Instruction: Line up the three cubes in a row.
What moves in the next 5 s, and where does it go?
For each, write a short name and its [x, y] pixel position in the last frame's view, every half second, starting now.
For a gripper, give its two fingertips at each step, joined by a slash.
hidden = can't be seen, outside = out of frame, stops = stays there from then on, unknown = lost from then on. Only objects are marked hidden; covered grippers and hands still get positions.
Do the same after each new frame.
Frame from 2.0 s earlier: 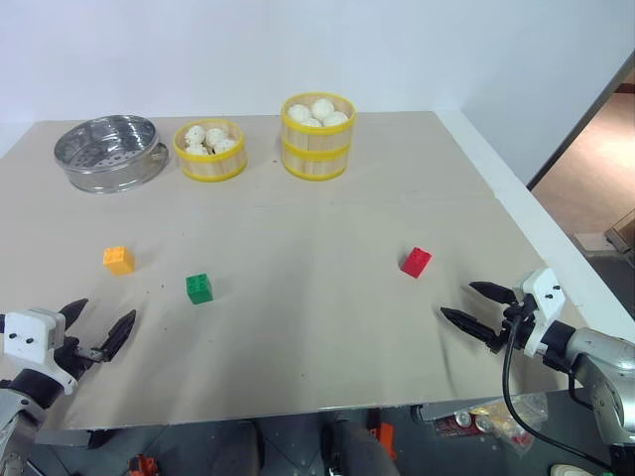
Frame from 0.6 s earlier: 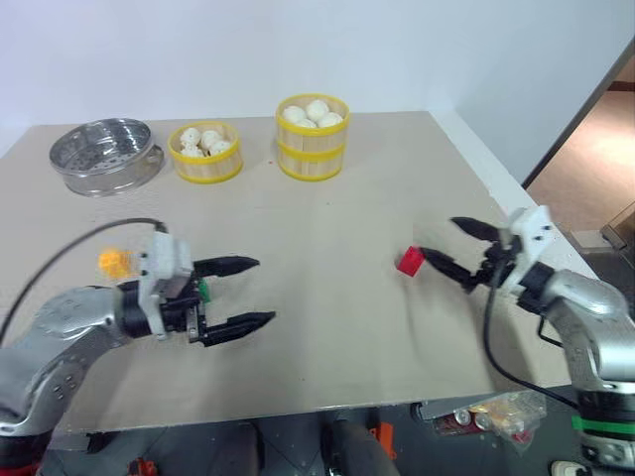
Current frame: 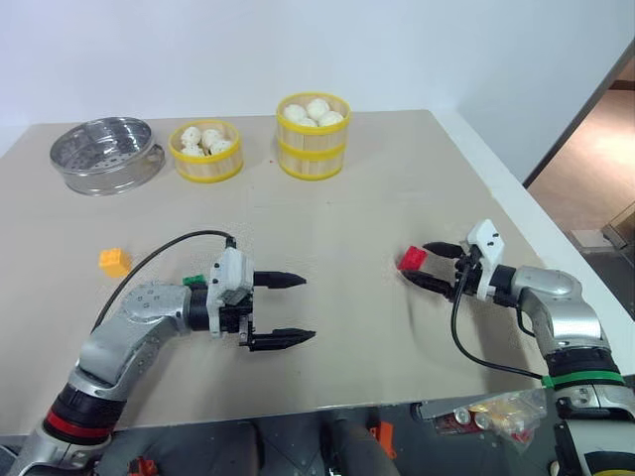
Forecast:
red cube: [413, 261] [389, 266] [363, 275] [340, 283] stops
green cube: [195, 290] hidden hidden hidden hidden hidden [189, 291] [189, 291] [189, 291] [180, 286] [208, 283]
left gripper: [307, 281]/[316, 333] [290, 272]/[307, 321] [266, 273]/[287, 317] [246, 278]/[271, 318] [253, 279]/[277, 320] [227, 263]/[258, 295] [175, 249]/[221, 263] [165, 268]/[216, 275] [154, 288]/[210, 287] [159, 292]/[193, 291] [199, 285]/[217, 291]
right gripper: [422, 246]/[401, 272] [396, 253]/[382, 278] [362, 262]/[358, 286] [334, 270]/[337, 292] [334, 263]/[339, 291] [328, 250]/[335, 293] [316, 244]/[323, 293] [313, 243]/[319, 295] [309, 242]/[315, 296] [309, 242]/[315, 297] [318, 242]/[322, 295]

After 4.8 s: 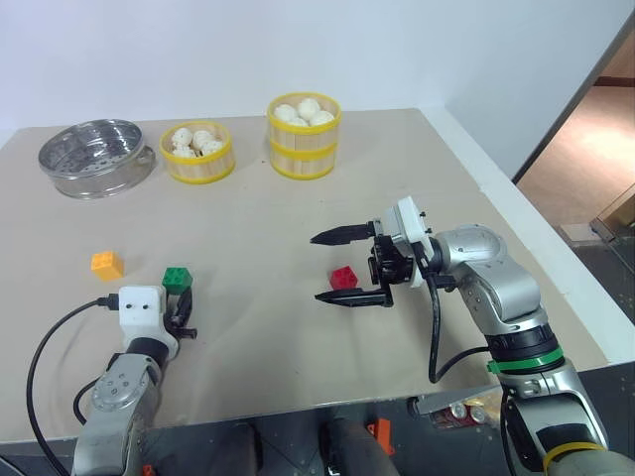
green cube: [177, 281] [256, 286] [292, 288] [292, 293] stops
left gripper: [165, 286]/[189, 287] [250, 284]/[260, 297] [287, 284]/[292, 302] [288, 288]/[292, 307] [288, 290]/[291, 308] [287, 288]/[291, 309] [273, 273]/[284, 314] [165, 243]/[204, 259] [72, 221]/[134, 216] [65, 247]/[122, 243] [79, 263]/[119, 262]
right gripper: [310, 241]/[315, 297] [331, 244]/[334, 294] [352, 241]/[352, 287] [361, 242]/[359, 287] [360, 244]/[359, 289] [351, 248]/[354, 295] [352, 248]/[354, 296] [353, 242]/[355, 289] stops

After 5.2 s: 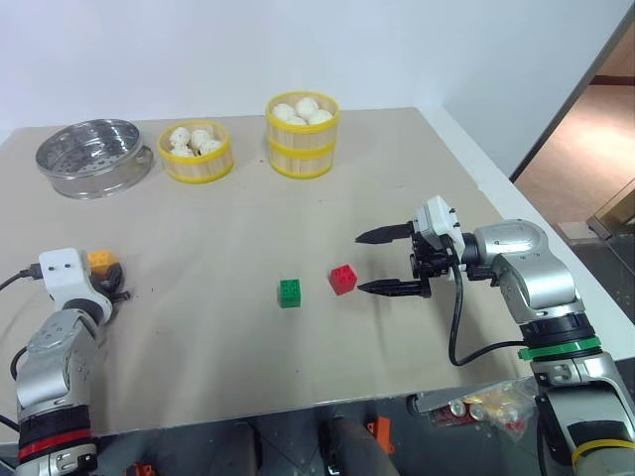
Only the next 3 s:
yellow cube: [100, 264] [140, 258] [239, 301] [233, 305] [227, 305] stops
left gripper: [85, 265]/[117, 264] [128, 259]/[156, 261] [233, 295]/[247, 315] [227, 297]/[240, 319] [223, 297]/[234, 319] [231, 286]/[232, 329] [216, 204]/[236, 241]
right gripper: [355, 240]/[357, 287] [340, 208]/[336, 252] [347, 221]/[343, 267] [354, 226]/[350, 272] [355, 227]/[351, 274] [354, 227]/[350, 274] [363, 205]/[353, 249]

